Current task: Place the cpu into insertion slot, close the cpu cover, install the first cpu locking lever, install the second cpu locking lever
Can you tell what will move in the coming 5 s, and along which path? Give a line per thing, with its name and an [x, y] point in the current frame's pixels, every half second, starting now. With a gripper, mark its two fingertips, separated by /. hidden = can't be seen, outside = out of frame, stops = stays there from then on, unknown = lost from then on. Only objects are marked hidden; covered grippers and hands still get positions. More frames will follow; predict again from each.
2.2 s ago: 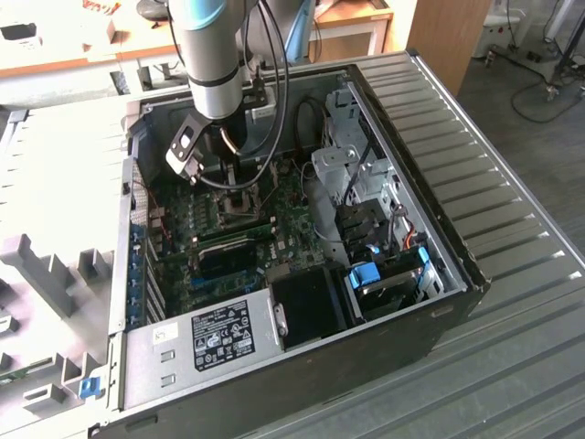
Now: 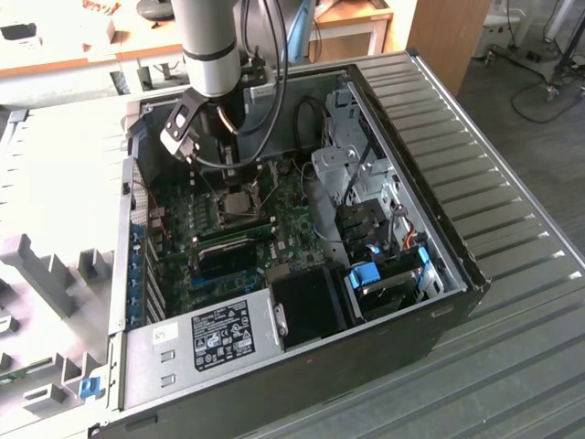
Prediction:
black robot gripper: [234, 192]/[233, 187] [234, 189]/[233, 184] [233, 185]/[232, 181] [233, 182]/[232, 177] [232, 178]/[231, 174] [232, 176]/[231, 172] stops

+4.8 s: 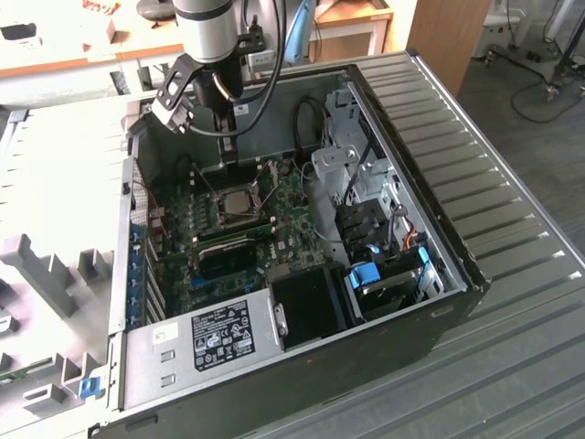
black robot gripper: [232, 172]/[231, 167] [232, 171]/[231, 167] [233, 171]/[232, 166] [236, 170]/[235, 165] [239, 168]/[239, 164] [246, 167]/[245, 163] [252, 166]/[251, 162] [258, 165]/[257, 160] [265, 164]/[264, 159] [271, 163]/[270, 158] [277, 162]/[276, 158]

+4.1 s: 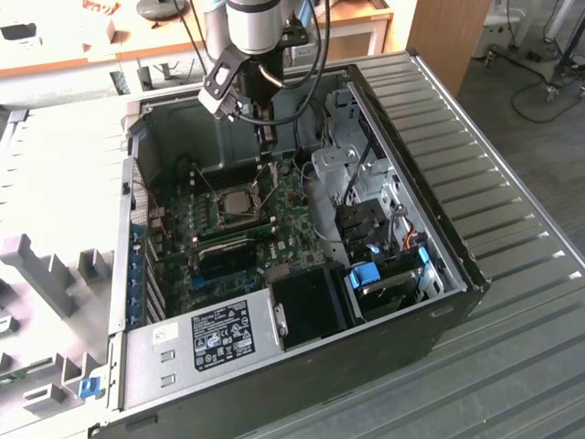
black robot gripper: [266, 164]/[265, 159] [272, 163]/[271, 158] [278, 162]/[277, 158] [284, 161]/[283, 157] [286, 162]/[286, 157] [287, 163]/[286, 158] [288, 164]/[287, 159] [288, 165]/[287, 161] [288, 169]/[287, 164] stops

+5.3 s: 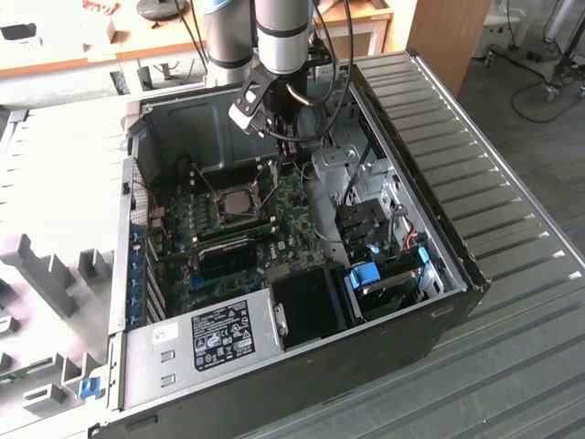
metal CPU cover frame: [265, 186] [265, 186] [265, 185] [264, 185] [264, 184] [261, 184] [258, 183] [255, 182] [237, 202] stops
black robot gripper: [288, 173]/[287, 168] [288, 173]/[287, 169] [287, 174]/[286, 169] [284, 175]/[283, 170] [282, 175]/[281, 171] [277, 176]/[276, 172] [271, 178]/[270, 173] [265, 179]/[264, 175] [261, 179]/[260, 175] stops

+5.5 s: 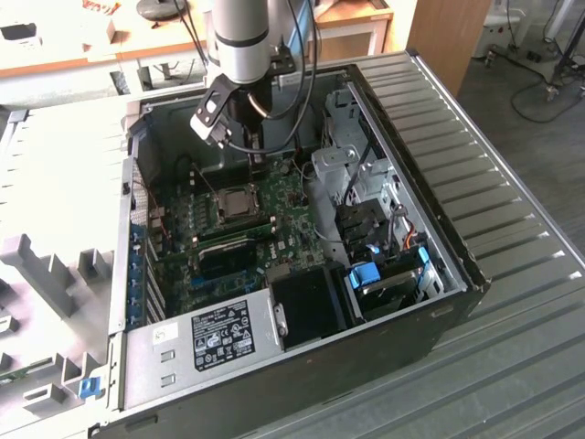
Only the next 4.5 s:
black robot gripper: [258, 180]/[257, 176] [255, 181]/[254, 176] [252, 182]/[251, 177] [250, 182]/[249, 178] [248, 183]/[247, 178] stops

